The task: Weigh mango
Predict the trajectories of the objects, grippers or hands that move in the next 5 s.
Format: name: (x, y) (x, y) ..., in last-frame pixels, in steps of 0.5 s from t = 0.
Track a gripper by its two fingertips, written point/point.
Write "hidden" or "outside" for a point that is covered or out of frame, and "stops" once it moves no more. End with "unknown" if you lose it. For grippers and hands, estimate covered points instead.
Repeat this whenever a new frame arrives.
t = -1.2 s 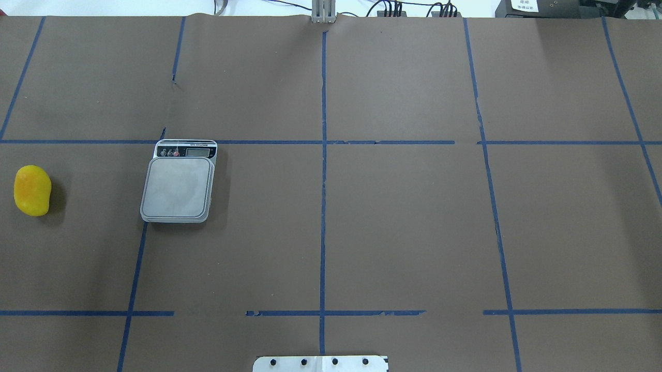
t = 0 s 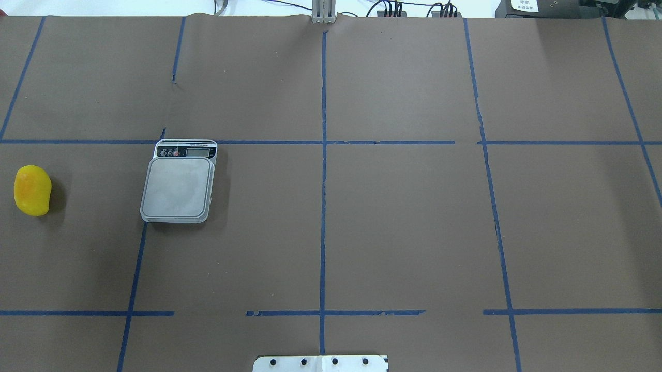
yellow mango: (32, 190) (32, 190) (32, 190) (32, 190) (37, 187) (84, 170) (139, 152) (168, 168) (170, 163) stops
black robot gripper: outside (33, 164)/(19, 161) (36, 174)/(23, 170) (49, 186)/(13, 191) (55, 188)/(18, 190) (103, 168)/(67, 173) (158, 145)/(123, 152) (186, 161)/(153, 167) (138, 128)/(96, 133) outside outside

